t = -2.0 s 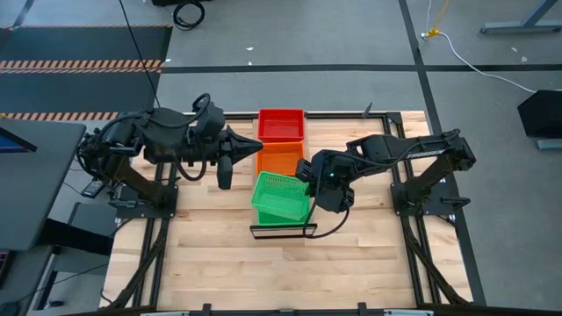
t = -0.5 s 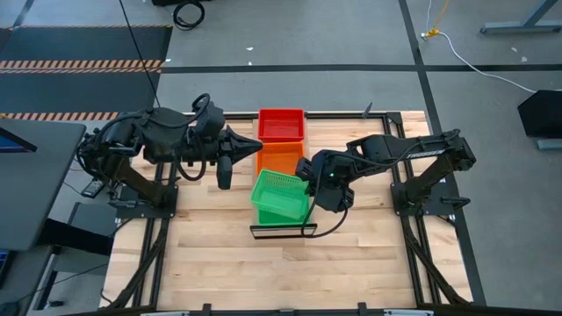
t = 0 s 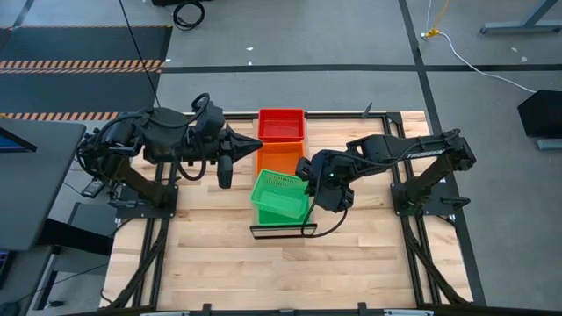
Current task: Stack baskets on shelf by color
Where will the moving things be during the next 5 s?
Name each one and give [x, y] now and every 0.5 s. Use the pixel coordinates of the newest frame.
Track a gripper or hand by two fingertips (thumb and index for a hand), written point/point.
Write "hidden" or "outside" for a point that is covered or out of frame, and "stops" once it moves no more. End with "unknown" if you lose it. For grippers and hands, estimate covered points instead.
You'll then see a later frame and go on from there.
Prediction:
robot's left gripper: [261, 143]/[262, 144] [261, 141]/[261, 142] [259, 153]/[259, 154] [250, 153]/[251, 154] [229, 134]/[229, 134] [192, 125]/[192, 125] [208, 138]/[208, 138] [221, 149]/[221, 149] [222, 146]/[222, 147] [224, 152]/[225, 153] [221, 153]/[222, 153]
robot's right gripper: [308, 196]/[305, 195] [309, 197]/[303, 193] [309, 194]/[302, 189] [310, 190]/[305, 184] [322, 165]/[323, 158] [337, 137]/[340, 131] [331, 126]/[333, 122] [341, 133]/[342, 129] [364, 135]/[364, 131] stops

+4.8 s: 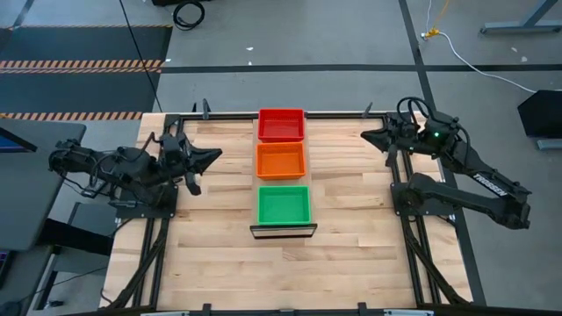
robot's left gripper: [222, 150]/[222, 151] [218, 155]/[218, 156] [212, 158]/[212, 158] [220, 171]/[220, 171] [222, 176]/[222, 176] stops
robot's right gripper: [359, 134]/[360, 134] [360, 138]/[360, 138] [367, 137]/[367, 137] [373, 153]/[373, 152] [369, 158]/[369, 158] [349, 170]/[349, 170] [344, 173]/[344, 173] [343, 179]/[343, 179] stops

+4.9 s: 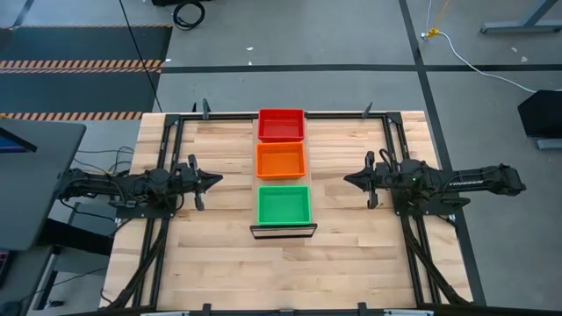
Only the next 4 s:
human hand: outside outside [4, 314]/[18, 305] [3, 314]/[17, 305] [2, 314]/[16, 306] [0, 314]/[6, 305] stops

